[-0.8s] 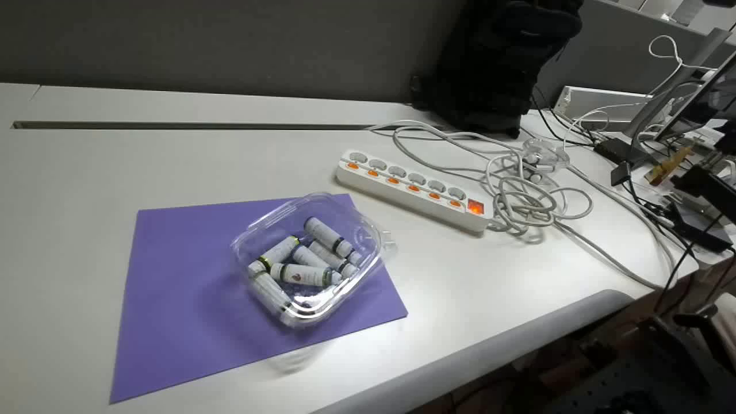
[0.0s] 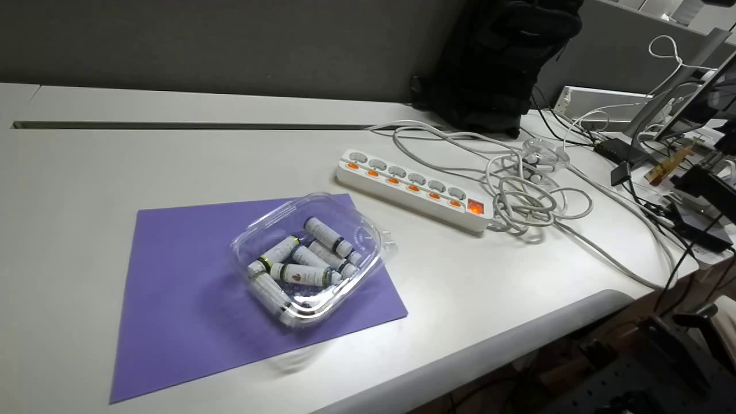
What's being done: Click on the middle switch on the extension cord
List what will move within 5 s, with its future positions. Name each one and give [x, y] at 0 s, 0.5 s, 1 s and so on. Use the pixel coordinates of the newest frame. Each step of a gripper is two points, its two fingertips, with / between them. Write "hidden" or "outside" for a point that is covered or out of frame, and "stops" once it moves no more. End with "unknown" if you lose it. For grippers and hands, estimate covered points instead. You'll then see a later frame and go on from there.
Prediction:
black robot gripper: outside [536, 3]/[609, 16] [491, 66]/[561, 80] [456, 124]/[516, 134] [447, 144]/[500, 150] [442, 155]/[485, 157] [431, 171]/[453, 173] [419, 187]/[423, 188] [412, 187]/[415, 188] [406, 183]/[409, 184] [402, 180]/[406, 181]

